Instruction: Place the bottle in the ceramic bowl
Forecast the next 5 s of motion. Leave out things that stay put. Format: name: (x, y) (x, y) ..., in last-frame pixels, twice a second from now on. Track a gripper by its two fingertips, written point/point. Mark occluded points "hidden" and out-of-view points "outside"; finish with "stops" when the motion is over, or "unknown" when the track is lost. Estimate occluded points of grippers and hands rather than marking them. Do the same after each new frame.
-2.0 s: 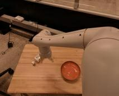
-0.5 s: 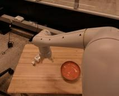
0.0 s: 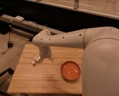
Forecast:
robot's right gripper: (42, 63)/(54, 62) (42, 63)/(54, 62) (42, 63)/(54, 62) (38, 61)/(49, 59) (33, 58)/(44, 56) (33, 57)/(43, 56) (32, 56)/(42, 56) (33, 56)/(42, 56) (35, 56)/(44, 57) (36, 57)/(45, 57) (36, 57)/(45, 58)

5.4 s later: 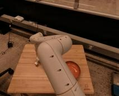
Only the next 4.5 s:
clear plastic bottle with white cap: (41, 58) (45, 58) (50, 59) (55, 60) (61, 63) (66, 65) (67, 65) (68, 66) (68, 66) (69, 67)
robot's right gripper: (40, 58)/(44, 58) (43, 56)/(44, 56) (49, 56)/(49, 56) (56, 58)/(56, 59) (64, 62)/(64, 62) (67, 64)/(69, 64) (64, 63)/(73, 66) (63, 62)/(75, 66) stops

